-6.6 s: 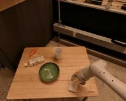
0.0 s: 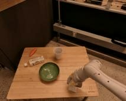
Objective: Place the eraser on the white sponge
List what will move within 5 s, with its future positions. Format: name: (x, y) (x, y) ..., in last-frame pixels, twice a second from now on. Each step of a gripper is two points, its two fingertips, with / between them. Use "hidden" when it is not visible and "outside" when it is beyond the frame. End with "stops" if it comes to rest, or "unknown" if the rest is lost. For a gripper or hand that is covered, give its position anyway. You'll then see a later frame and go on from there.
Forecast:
dark gray eraser: (74, 83) (74, 83) (74, 83) (74, 83) (74, 83) (74, 83) (73, 83) (72, 83) (67, 84) stops
robot's right gripper: (71, 77)/(70, 86) (70, 77)/(70, 86) (70, 77)/(70, 86) (70, 77)/(69, 86) (70, 77)/(69, 86) (70, 77)/(69, 86) (69, 77)/(69, 86) (70, 75)/(69, 89) (70, 74)/(69, 89) (70, 74)/(69, 89) (69, 74)/(68, 89)

